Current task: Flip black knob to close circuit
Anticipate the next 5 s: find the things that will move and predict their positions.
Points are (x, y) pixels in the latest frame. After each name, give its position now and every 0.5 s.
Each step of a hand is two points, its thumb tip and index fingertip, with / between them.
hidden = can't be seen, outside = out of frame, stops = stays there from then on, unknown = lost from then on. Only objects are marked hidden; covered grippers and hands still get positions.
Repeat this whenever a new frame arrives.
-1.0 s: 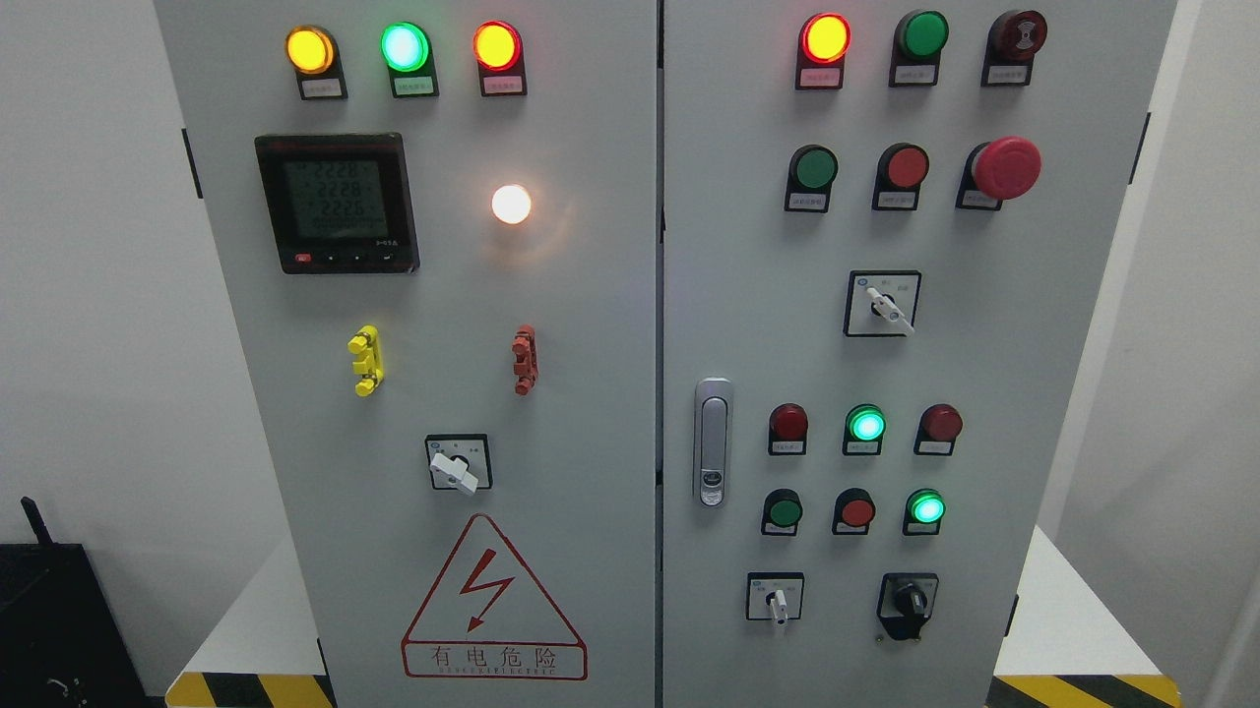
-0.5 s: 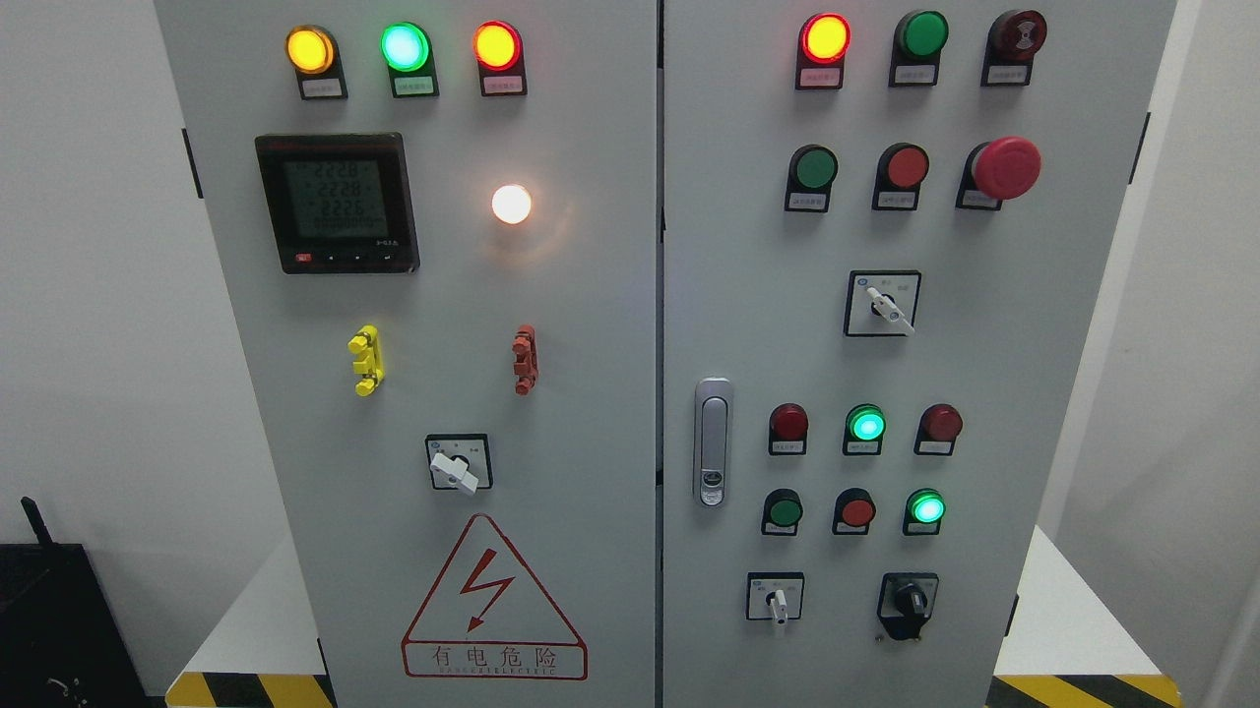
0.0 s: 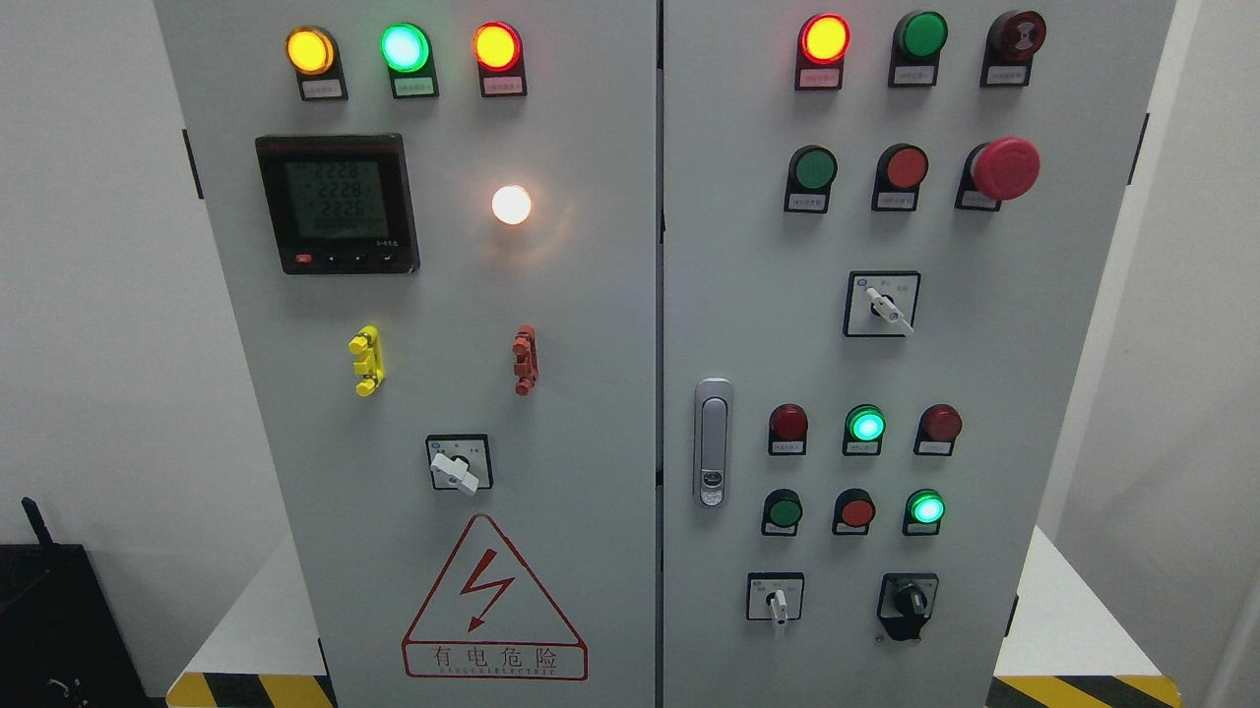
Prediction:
robot hand: outside outside outside outside (916, 702)/(1000, 692) (894, 680)/(978, 686) (873, 657)/(957, 679) (875, 647)/(958, 673) (878, 637)/(958, 666) (882, 629)/(961, 661) (891, 629)/(971, 661)

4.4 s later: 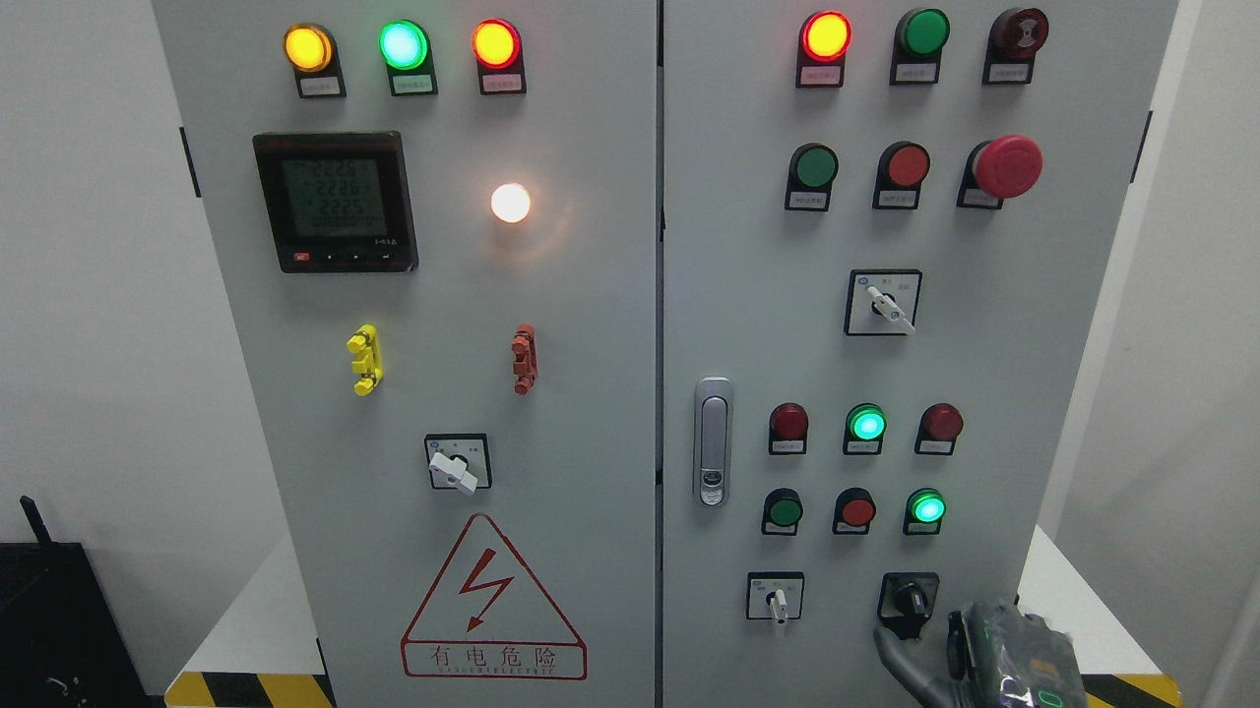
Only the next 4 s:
robot hand: (880, 629)/(959, 661) (889, 629)/(969, 661) (898, 629)/(978, 661) (908, 629)/(988, 661) (913, 628)/(995, 661) (912, 633)/(992, 667) (900, 644)/(972, 679) outside outside

